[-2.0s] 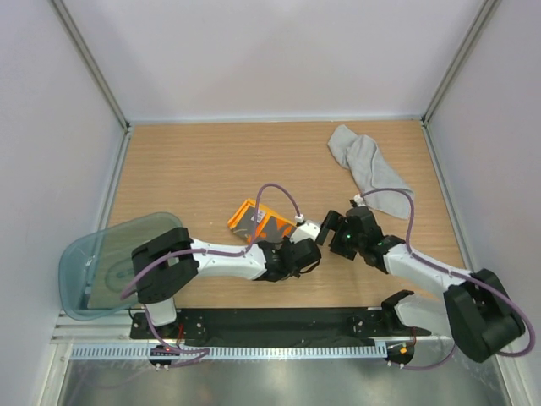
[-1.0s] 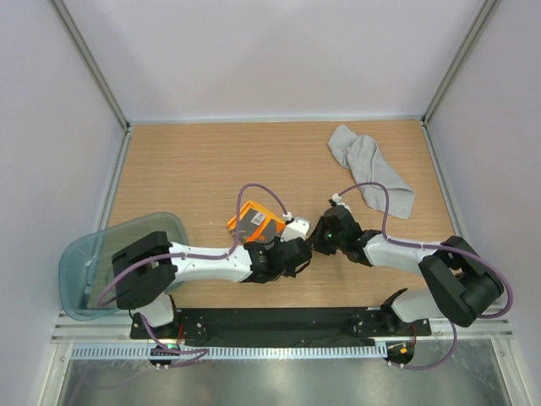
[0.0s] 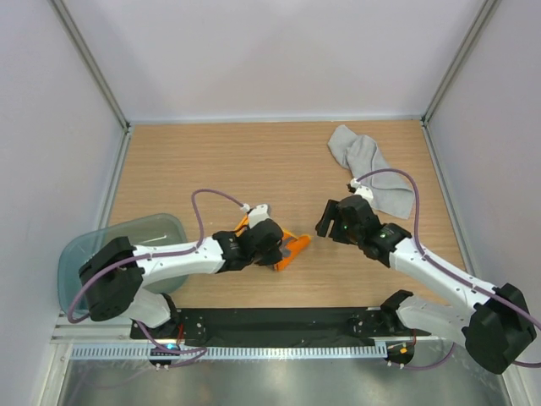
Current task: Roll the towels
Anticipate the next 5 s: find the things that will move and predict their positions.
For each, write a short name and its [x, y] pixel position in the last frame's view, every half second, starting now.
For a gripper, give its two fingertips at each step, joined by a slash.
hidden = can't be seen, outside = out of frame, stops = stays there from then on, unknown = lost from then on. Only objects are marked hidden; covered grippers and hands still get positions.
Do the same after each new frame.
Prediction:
orange and grey towel: [271, 240] [269, 243] [267, 245] [265, 245] [262, 245] [260, 245] [260, 244] [260, 243] [266, 247] [272, 253] [271, 259]
robot's left gripper: [280, 255]/[281, 255] [272, 264]/[272, 264] [270, 265]/[270, 265] [270, 266]/[270, 265] [244, 269]/[255, 266] [268, 254]/[289, 263] [272, 261]/[291, 272] [274, 263]/[279, 265] [279, 265]/[282, 267] [282, 275]/[284, 275] [280, 277]/[281, 277]
robot's right gripper: [317, 227]/[337, 232] [297, 232]/[303, 233] [289, 248]/[291, 248] [289, 245]/[290, 245] [288, 242]/[290, 242] [288, 241]/[289, 242] [287, 241]/[288, 241] [287, 239]/[289, 239] [295, 223]/[305, 225] [312, 215]/[331, 219] [314, 230]/[334, 235]

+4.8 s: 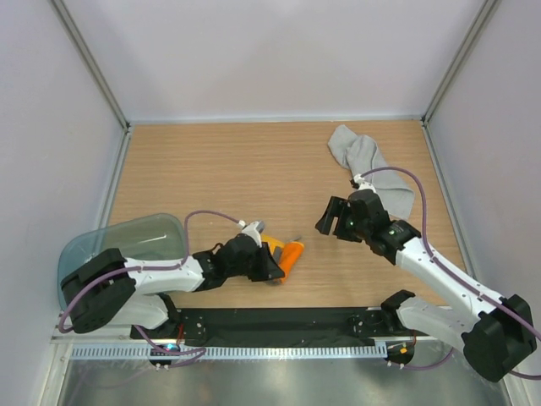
orange and grey towel: [274, 257] [266, 261] [263, 263] [261, 263] [261, 263] [263, 261] [291, 251] stops
robot's left gripper: [282, 274]/[283, 274] [273, 277]/[274, 275] [269, 278]/[270, 276] [268, 279]/[269, 278] [271, 279]/[273, 277] [268, 276]/[270, 275] [291, 268]/[293, 268] [263, 269]/[268, 268] [259, 267]/[274, 274] [291, 265]/[306, 279] [296, 267]/[310, 280]
robot's right gripper: [317, 226]/[337, 230] [305, 244]/[321, 249] [289, 255]/[303, 258] [275, 259]/[289, 261] [272, 257]/[283, 258] [276, 255]/[279, 255] [309, 254]/[313, 254] [311, 252]/[315, 253] [312, 251]/[316, 252] [307, 252]/[310, 253] [307, 254]/[311, 255]

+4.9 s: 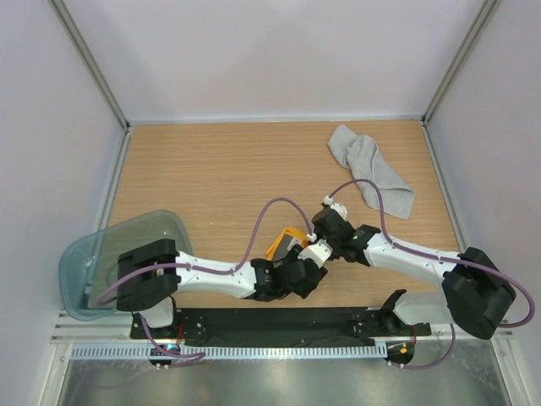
orange and grey towel: [292, 251] [289, 253] [288, 252] [293, 250] [291, 248] [289, 249] [288, 249] [287, 248] [287, 242] [277, 227] [225, 221]
robot's left gripper: [297, 266]/[311, 279] [293, 269]/[303, 277] [297, 269]/[300, 271] [297, 262]/[299, 263] [291, 257]/[293, 256] [286, 260]/[288, 259] [280, 259]/[282, 258] [280, 260]/[282, 258] [272, 250]/[277, 248] [272, 236]/[280, 234] [197, 210]/[213, 208]
robot's right gripper: [308, 254]/[312, 254] [301, 251]/[306, 252] [305, 235]/[323, 240] [313, 218]/[334, 224] [306, 243]/[323, 250] [298, 241]/[313, 249] [291, 241]/[302, 247] [286, 246]/[290, 247] [288, 235]/[291, 236] [290, 223]/[293, 224] [231, 215]/[234, 215]

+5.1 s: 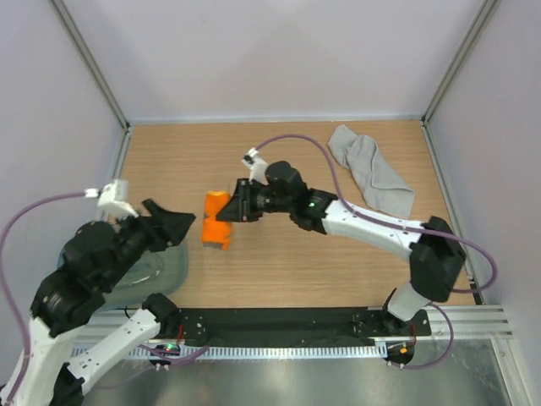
orange and grey towel: [217, 220] [158, 257] [164, 256] [169, 255] [173, 255] [176, 255] stops
translucent blue bin: [122, 264] [122, 263] [123, 260] [126, 258] [132, 260] [137, 261] stops
robot's left gripper: [177, 217]/[195, 213] [127, 252]/[148, 245] [126, 259]/[148, 253] [127, 259]/[149, 253] [126, 258]/[149, 253] [138, 251]/[162, 247] [206, 236]/[231, 237] [229, 231]/[253, 236] stops
robot's right gripper: [217, 218]/[220, 218] [154, 261]/[157, 260] [157, 256]/[160, 255] [163, 257]/[178, 249] [166, 252]/[185, 242] [183, 220]/[204, 211] [349, 158]/[370, 166] [373, 171]/[381, 174] [373, 178]/[379, 180] [373, 183]/[375, 184] [375, 183]/[376, 183]

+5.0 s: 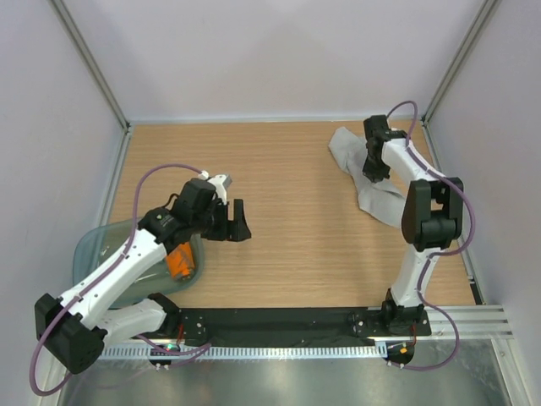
grey panda towel: [369, 176] [312, 215] [286, 266] [285, 267] [285, 267] [290, 261] [289, 260] [299, 254] [294, 231] [295, 211] [295, 211]
robot's left gripper: [228, 233]/[250, 234] [221, 225]/[245, 225] [238, 221]/[259, 219] [240, 217]/[256, 216] [248, 224]/[248, 224] [238, 209]/[238, 209] [224, 217]/[224, 217] [235, 216]/[235, 216] [231, 179]/[231, 179] [214, 180]/[236, 173] [222, 215]/[239, 207]
robot's right gripper: [374, 181]/[375, 181] [303, 232]/[304, 232] [317, 287]/[318, 287] [316, 288]/[317, 288] [318, 289]/[318, 288] [334, 276]/[335, 276] [351, 252]/[354, 251] [349, 225]/[350, 225] [355, 188]/[355, 188] [349, 163]/[372, 169] [359, 196]/[384, 204]

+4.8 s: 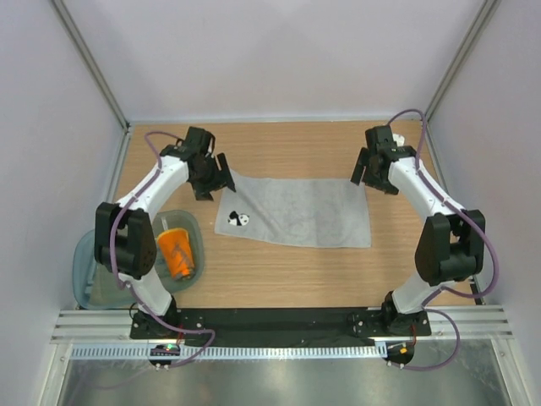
robot's left gripper: [216, 199]/[235, 190] [219, 230]/[236, 222] [208, 233]/[225, 227] [211, 235]/[222, 231] [218, 231]/[218, 231] [217, 230]/[217, 230] [218, 233]/[218, 233] [218, 233]/[218, 233] [220, 229]/[220, 229] [215, 235]/[215, 235] [217, 220]/[217, 220]
robot's right gripper: [360, 184]/[385, 192] [359, 199]/[385, 207] [359, 203]/[385, 212] [359, 206]/[385, 214] [357, 209]/[382, 217] [361, 231]/[382, 241] [363, 240]/[377, 248] [366, 244]/[370, 246] [366, 244]/[367, 245] [372, 228]/[373, 228] [371, 214]/[371, 215]

